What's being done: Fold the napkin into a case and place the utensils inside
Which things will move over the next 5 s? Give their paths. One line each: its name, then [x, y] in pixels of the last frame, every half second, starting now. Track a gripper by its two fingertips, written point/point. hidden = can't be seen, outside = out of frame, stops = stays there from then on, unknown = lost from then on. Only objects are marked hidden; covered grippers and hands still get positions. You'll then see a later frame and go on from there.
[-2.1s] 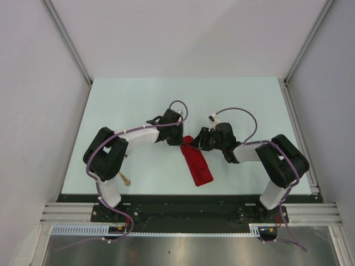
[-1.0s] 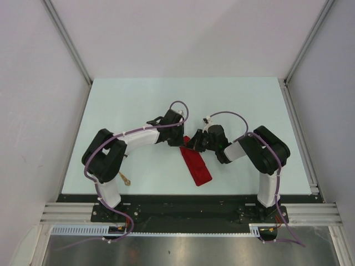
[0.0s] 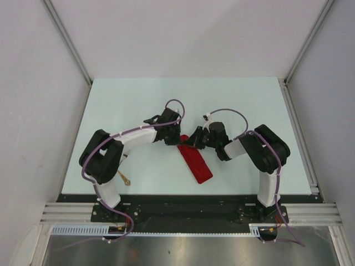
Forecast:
robot's left gripper: [181, 144]/[181, 144] [180, 143]/[180, 143] [180, 141]/[180, 141] [174, 141]/[179, 140] [177, 141]/[179, 141] [176, 141]/[178, 140] [180, 143]/[180, 143] [179, 142]/[181, 142] [181, 144]/[183, 143] [173, 132]/[175, 132] [145, 127]/[149, 125]
robot's right gripper: [184, 142]/[184, 142] [178, 142]/[178, 142] [182, 144]/[182, 144] [184, 143]/[184, 144] [179, 142]/[179, 142] [182, 142]/[183, 142] [191, 158]/[193, 158] [196, 162]/[198, 162] [195, 166]/[198, 166] [192, 159]/[201, 156] [181, 157]/[191, 151]

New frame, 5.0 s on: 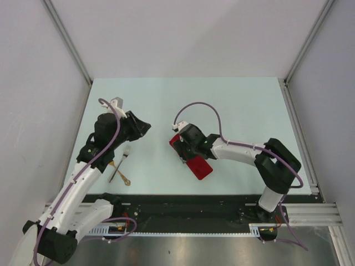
red napkin: [191, 156] [191, 156] [189, 157] [173, 157] [178, 158] [186, 155] [189, 154] stops
robot's left gripper: [145, 127]/[149, 125] [149, 138]/[153, 137] [149, 138]/[153, 137] [149, 138]/[153, 137] [149, 139]/[153, 138] [153, 139]/[157, 137] [179, 143]/[181, 143] [189, 136]/[190, 136] [186, 133]/[187, 133] [177, 122]/[182, 120] [163, 128]/[168, 126]
robot's right gripper: [181, 157]/[191, 151] [183, 160]/[190, 154] [185, 156]/[185, 156] [170, 152]/[170, 152] [176, 152]/[176, 152] [189, 148]/[190, 149] [194, 141]/[201, 140] [190, 170]/[194, 169] [198, 169]/[201, 169] [184, 170]/[190, 167] [184, 174]/[189, 174]

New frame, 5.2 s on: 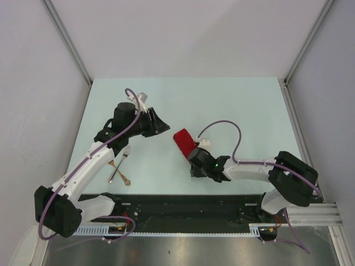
red napkin: [190, 154] [192, 145] [194, 136] [196, 128] [195, 133] stops
silver fork: [120, 163] hidden hidden hidden [120, 163] [120, 163] [120, 163] [119, 162] [127, 152] [136, 142] hidden
robot's left gripper: [163, 128]/[169, 127] [179, 117]/[183, 116] [180, 114]/[180, 114] [180, 131]/[180, 131] [187, 160]/[187, 160] [155, 147]/[166, 143] [127, 157]/[139, 154] [121, 153]/[130, 153] [128, 144]/[128, 144] [151, 130]/[151, 130] [158, 132]/[163, 130]
robot's right gripper: [192, 171]/[197, 170] [211, 134]/[216, 135] [213, 128]/[217, 130] [203, 134]/[207, 135] [205, 147]/[209, 148] [206, 153]/[214, 153] [190, 158]/[198, 154] [201, 158]/[208, 155] [194, 159]/[201, 156] [164, 152]/[170, 149] [174, 140]/[183, 135]

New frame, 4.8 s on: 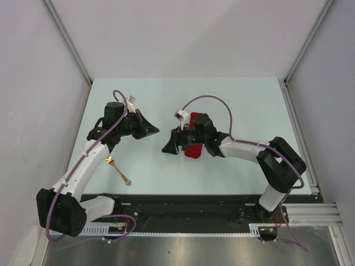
silver fork: hidden [179, 147] [179, 147] [179, 147] [164, 132] [169, 138] [174, 145] [183, 143] [189, 128] [188, 125] [187, 128]
robot's left gripper: [158, 130]/[158, 130] [165, 142]/[177, 139] [167, 165]/[176, 158] [179, 165]/[181, 162] [163, 155]/[163, 155] [153, 146]/[153, 146] [155, 155]/[155, 155] [139, 137]/[156, 138] [177, 152]/[185, 151] [191, 147]/[194, 148] [192, 149]/[192, 149]
robot's right gripper: [163, 150]/[169, 144] [192, 133]/[203, 132] [210, 135]/[222, 135] [211, 139]/[223, 139] [204, 140]/[214, 137] [174, 150]/[175, 129] [174, 154]/[172, 140] [178, 151]/[178, 151] [185, 120]/[185, 120] [182, 122]/[182, 122] [187, 122]/[192, 121]

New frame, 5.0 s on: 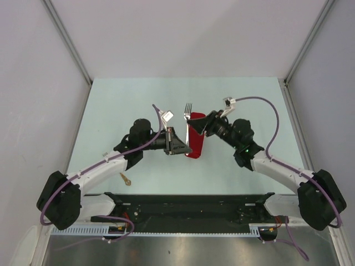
silver fork: [187, 129] [189, 132] [193, 129] [204, 116] [204, 106] [203, 111] [200, 117] [198, 124] [195, 128] [194, 131] [194, 131]
robot's left gripper: [192, 150]/[192, 150] [191, 157]/[191, 157] [191, 156]/[191, 156] [189, 141]/[189, 141] [195, 144]/[195, 144] [195, 146]/[195, 146] [193, 149]/[193, 149] [193, 150]/[193, 150] [192, 151]/[192, 151] [192, 151]/[192, 151] [175, 136]/[183, 133]
robot's right gripper: [189, 120]/[194, 119] [189, 120]/[191, 118] [190, 117]/[190, 117] [207, 102]/[207, 102] [208, 93]/[208, 93] [205, 98]/[205, 98] [202, 102]/[202, 102] [199, 113]/[199, 113] [196, 118]/[196, 118] [193, 123]/[193, 123] [191, 126]/[194, 125]

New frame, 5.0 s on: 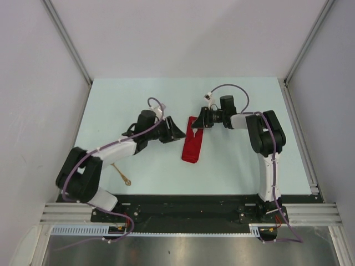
gold fork: [117, 169] [117, 169] [117, 169] [117, 169] [117, 169] [119, 168] [125, 165] [147, 159] [166, 157] [174, 147] [179, 141]
robot's left gripper: [179, 137]/[185, 135] [119, 157]/[131, 146] [119, 162]/[131, 151] [105, 171]/[114, 156] [96, 157]/[104, 148] [103, 160]/[111, 152] [112, 151]/[112, 151] [149, 129]/[151, 128] [167, 132]/[169, 132] [169, 138]/[180, 138] [185, 152]/[185, 152]
robot's right gripper: [191, 127]/[194, 126] [191, 111]/[198, 109] [194, 124]/[195, 123] [188, 119]/[194, 117] [183, 135]/[188, 132] [185, 130]/[190, 127] [184, 131]/[189, 127] [169, 145]/[173, 139] [163, 143]/[164, 141] [176, 128]/[176, 128] [179, 124]/[180, 124]

